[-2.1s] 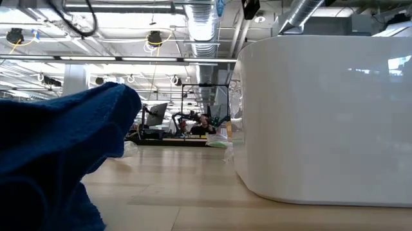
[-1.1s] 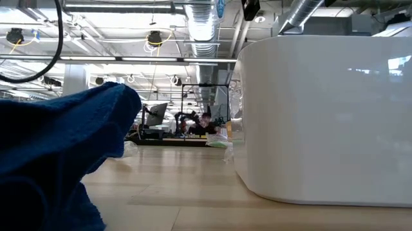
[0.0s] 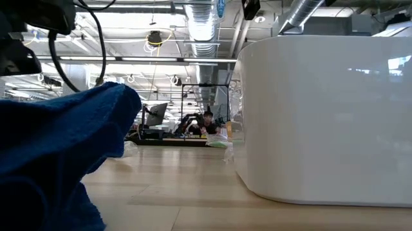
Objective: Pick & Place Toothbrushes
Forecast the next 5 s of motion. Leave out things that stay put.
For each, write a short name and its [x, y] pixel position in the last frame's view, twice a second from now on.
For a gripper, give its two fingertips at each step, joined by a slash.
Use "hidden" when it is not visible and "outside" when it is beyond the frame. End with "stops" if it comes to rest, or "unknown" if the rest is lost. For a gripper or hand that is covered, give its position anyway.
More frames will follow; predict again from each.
white bin with handle slot: [2, 93] [21, 95] [24, 95] [26, 95] stops
robot's left gripper: outside [37, 94]/[37, 94] [22, 114]/[22, 114] outside outside outside outside outside outside outside outside

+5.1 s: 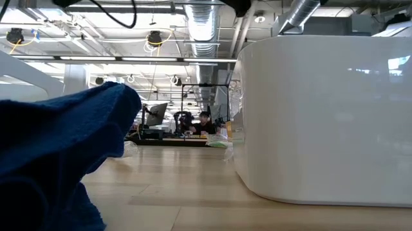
wrapped blue toothbrush: hidden hidden [23, 24] [18, 45] [28, 66] [51, 78] hidden hidden hidden hidden hidden

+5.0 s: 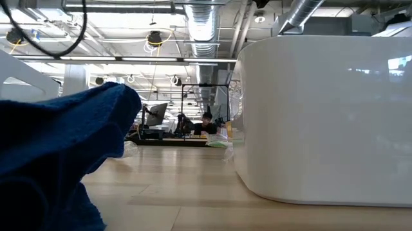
robot's left gripper: outside outside outside [36, 101]/[36, 101] [96, 111]/[96, 111] [113, 115]/[113, 115] [107, 117]/[107, 117] [114, 116]/[111, 119] [88, 136]/[81, 143] [99, 142]/[92, 149] [123, 135]/[113, 140]
robot's right gripper: outside outside outside outside outside outside/[242, 1] outside outside outside outside outside

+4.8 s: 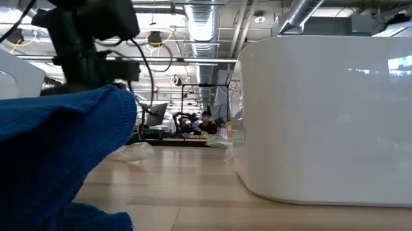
wrapped orange toothbrush: [126, 153] [126, 153] [129, 148] [144, 127] [159, 93] [170, 30] hidden hidden [229, 2] stops
robot's left gripper: [113, 139]/[105, 144] [122, 135]/[110, 139] [118, 149]/[104, 154] [110, 157]/[108, 158] [145, 100]/[144, 101] [190, 0]/outside outside outside outside outside outside

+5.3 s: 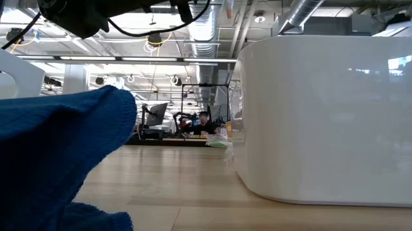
wrapped orange toothbrush: [229, 5] [230, 6] [230, 7] [230, 8] [280, 12] [336, 20] [368, 26] [394, 31] hidden hidden hidden
robot's left gripper: outside outside outside outside outside outside outside stops
robot's right gripper: outside outside outside outside outside [319, 15]/[319, 15] [402, 18]/[401, 19] outside outside outside outside

